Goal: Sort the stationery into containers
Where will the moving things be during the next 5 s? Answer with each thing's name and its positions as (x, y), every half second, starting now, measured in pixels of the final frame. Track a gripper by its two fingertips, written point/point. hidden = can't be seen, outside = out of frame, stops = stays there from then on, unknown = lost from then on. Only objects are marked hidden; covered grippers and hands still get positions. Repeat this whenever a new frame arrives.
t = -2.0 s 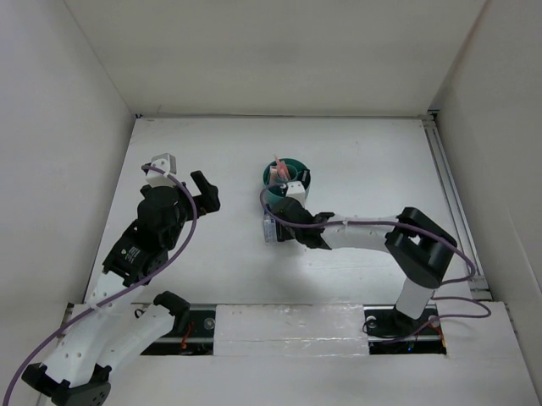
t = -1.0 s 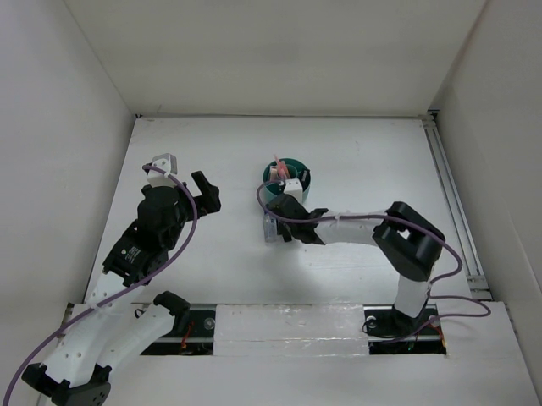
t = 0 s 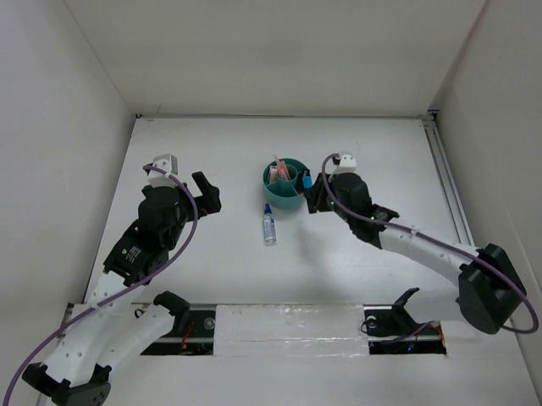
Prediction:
black highlighter with blue cap: (309, 194) (304, 168) (301, 157) (303, 163) (303, 165) (302, 173) (302, 178) (302, 178) hidden (302, 178) (302, 178)
robot's left gripper: (184, 195)/(217, 188) (184, 195)/(217, 188) (185, 196)/(218, 189) (187, 196)/(220, 190) (188, 196)/(220, 190) (188, 196)/(221, 191) (188, 196)/(221, 191) (187, 196)/(219, 190) (177, 199)/(210, 189) (173, 200)/(205, 189) (171, 201)/(203, 189)
robot's right gripper: (304, 193)/(311, 193) (299, 160)/(304, 158) (297, 156)/(302, 154) (299, 163)/(304, 161) (299, 166)/(304, 164) (298, 173)/(303, 171) (296, 177)/(306, 173) (291, 168)/(310, 158) (261, 198)/(288, 191) (260, 218)/(281, 210) (259, 224)/(276, 218)

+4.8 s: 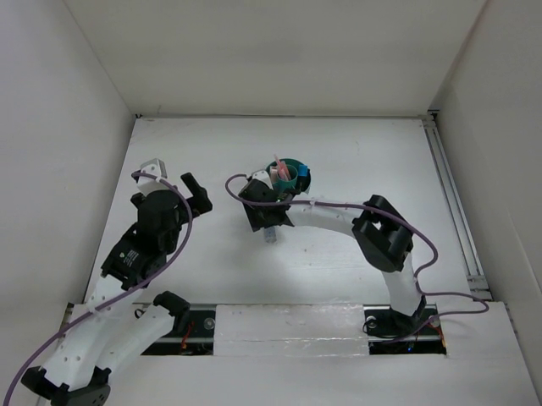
clear bottle with blue cap: (269, 225) (264, 225) (258, 226) (263, 166) (270, 172) (275, 176) (279, 179) (279, 187) (278, 192) stops
robot's left gripper: (171, 201)/(204, 189) (170, 201)/(203, 189) (170, 201)/(203, 189) (172, 201)/(205, 190) (175, 199)/(208, 189) (179, 198)/(212, 189) (182, 196)/(214, 189) (183, 196)/(216, 189) (183, 196)/(216, 189) (173, 198)/(206, 187) (154, 204)/(185, 187)
robot's right gripper: (258, 223)/(276, 215) (259, 226)/(270, 221) (251, 227)/(259, 223) (255, 169)/(261, 161) (262, 176)/(264, 168) (270, 179)/(273, 171) (273, 184)/(276, 176) (274, 190)/(278, 181) (270, 191)/(282, 166) (283, 175)/(312, 160) (366, 205)/(400, 200)

